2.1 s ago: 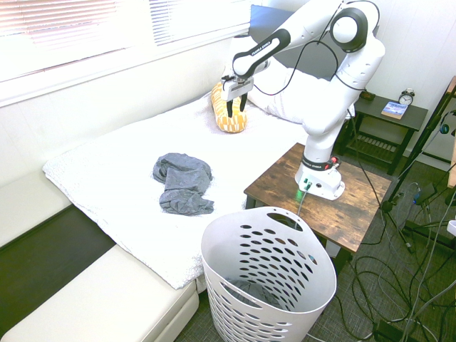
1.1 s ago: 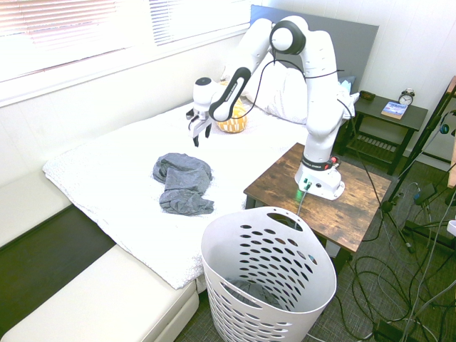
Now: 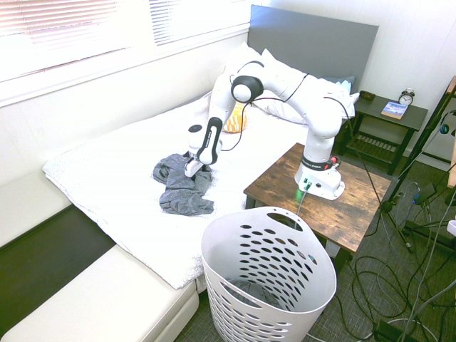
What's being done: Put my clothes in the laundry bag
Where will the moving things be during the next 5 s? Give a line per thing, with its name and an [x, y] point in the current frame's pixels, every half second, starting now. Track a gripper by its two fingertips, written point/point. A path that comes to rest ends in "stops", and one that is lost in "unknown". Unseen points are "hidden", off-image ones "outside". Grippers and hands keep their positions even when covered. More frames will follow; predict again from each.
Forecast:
grey shirt: [184, 185] [184, 185] [184, 184] [181, 179] [177, 161] [194, 150] [245, 178] [257, 223] [245, 246] [230, 254] [232, 257]
robot gripper: [194, 182]/[203, 172] [195, 180]/[201, 173] [194, 173]/[197, 170] [187, 154]/[190, 151] [171, 114]/[175, 111] [191, 97]/[195, 94] [259, 130]/[261, 126] [302, 202]/[299, 198] [306, 232]/[302, 225] [299, 234]/[294, 222] [249, 221]/[250, 201]

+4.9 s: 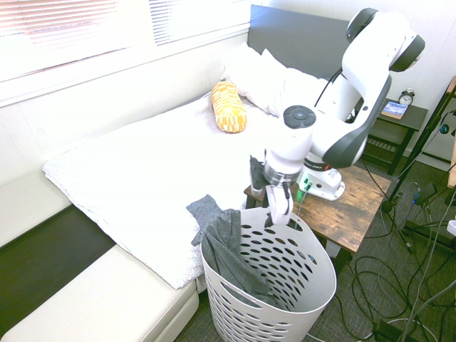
grey shirt: [232, 257] [232, 257] [232, 257] [232, 257] [232, 257] [234, 260] [234, 261] [234, 260] [234, 256] [234, 244] [242, 249]
robot gripper: [266, 227]/[264, 206] [207, 207]/[213, 191] [197, 223]/[207, 207] [197, 226]/[207, 209] [200, 227]/[212, 209] [206, 232]/[219, 215] [206, 231]/[219, 217] [207, 225]/[217, 216] [211, 213]/[215, 210] [219, 187]/[223, 184] [244, 197]/[248, 190]

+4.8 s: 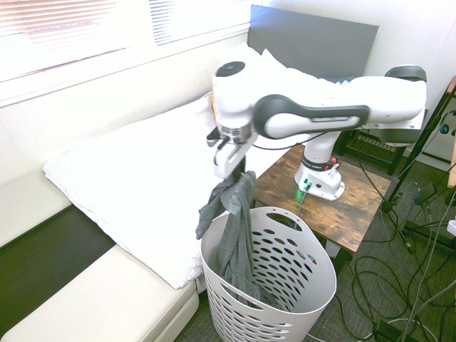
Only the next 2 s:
grey shirt: [236, 241] [251, 260] [262, 280] [261, 295] [261, 295]
robot gripper: [236, 182]/[240, 179] [255, 218]/[259, 207] [258, 233]/[263, 216] [216, 181]/[227, 166] [190, 132]/[203, 118]

